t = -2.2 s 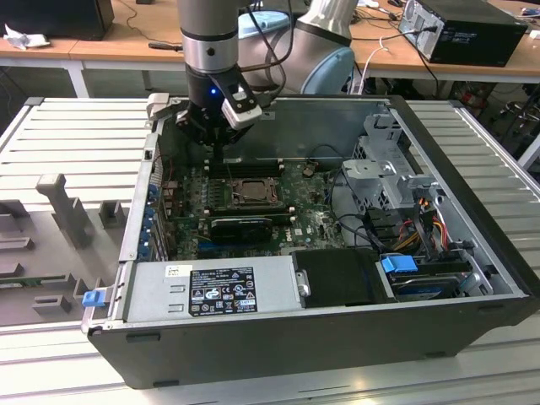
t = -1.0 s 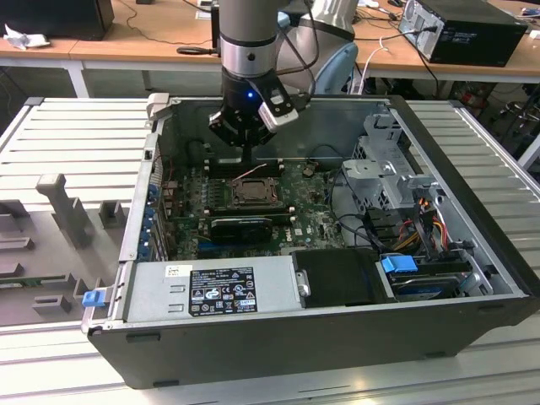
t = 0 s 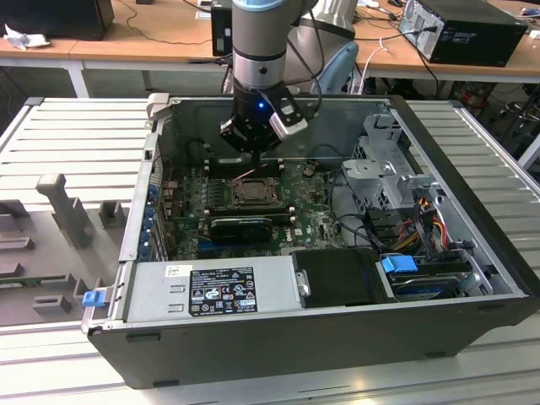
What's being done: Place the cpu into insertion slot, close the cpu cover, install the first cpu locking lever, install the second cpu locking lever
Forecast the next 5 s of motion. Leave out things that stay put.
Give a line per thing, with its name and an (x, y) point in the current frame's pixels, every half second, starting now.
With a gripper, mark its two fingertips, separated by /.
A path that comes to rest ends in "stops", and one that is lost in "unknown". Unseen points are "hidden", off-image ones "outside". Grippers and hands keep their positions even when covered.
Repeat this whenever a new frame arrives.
gripper: (255, 168)/(254, 168) (256, 170)/(255, 170) (259, 171)/(258, 171) (259, 172)/(259, 172) (259, 174)/(259, 174) (260, 176)/(259, 177) (260, 178)/(259, 178) (260, 180)/(259, 180) (260, 179)/(260, 179) (260, 176)/(260, 176) (260, 172)/(260, 172)

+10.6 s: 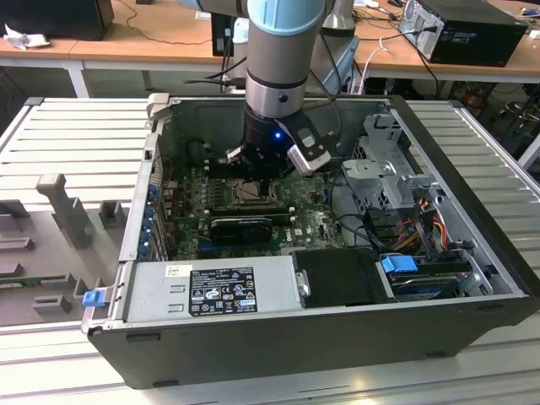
gripper: (263, 195)/(262, 195) (252, 199)/(252, 199) (249, 204)/(249, 204) (245, 206)/(244, 206) (242, 205)/(241, 205) (238, 204)/(238, 204) (236, 208)/(236, 208) (236, 210)/(235, 210) (234, 209)/(233, 209) stops

